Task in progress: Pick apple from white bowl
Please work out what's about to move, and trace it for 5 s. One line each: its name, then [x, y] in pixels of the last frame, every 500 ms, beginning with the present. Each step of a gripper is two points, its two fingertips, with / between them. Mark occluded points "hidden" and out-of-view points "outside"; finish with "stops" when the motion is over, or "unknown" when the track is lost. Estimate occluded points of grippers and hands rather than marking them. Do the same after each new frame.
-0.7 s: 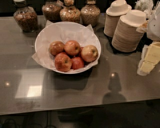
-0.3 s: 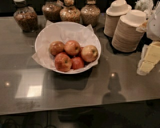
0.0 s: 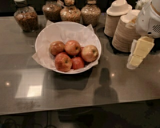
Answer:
robot gripper: [130, 67]/[126, 26] [124, 63]/[119, 23] [109, 59]/[104, 21] [96, 57]/[92, 20] [95, 57]/[92, 20] [87, 56]/[83, 19] [83, 54]/[80, 21] [80, 52]/[78, 24] [80, 52]/[77, 27] [80, 52]/[76, 30] [78, 52]/[73, 34]

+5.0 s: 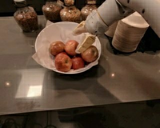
red apple: [72, 48] [72, 48] [72, 48] [72, 48] [72, 48] [72, 48] [75, 45] [79, 42] [82, 38] [85, 30] [82, 25]
robot gripper: [78, 52]/[73, 34] [76, 53]/[71, 35] [75, 55]/[69, 37] [74, 56]/[68, 38] [74, 57]/[68, 40] [73, 56]/[69, 41] [76, 53]/[72, 38] [79, 50]/[76, 34] [82, 47]/[80, 30] [85, 38]/[81, 21] [82, 34]/[77, 16]

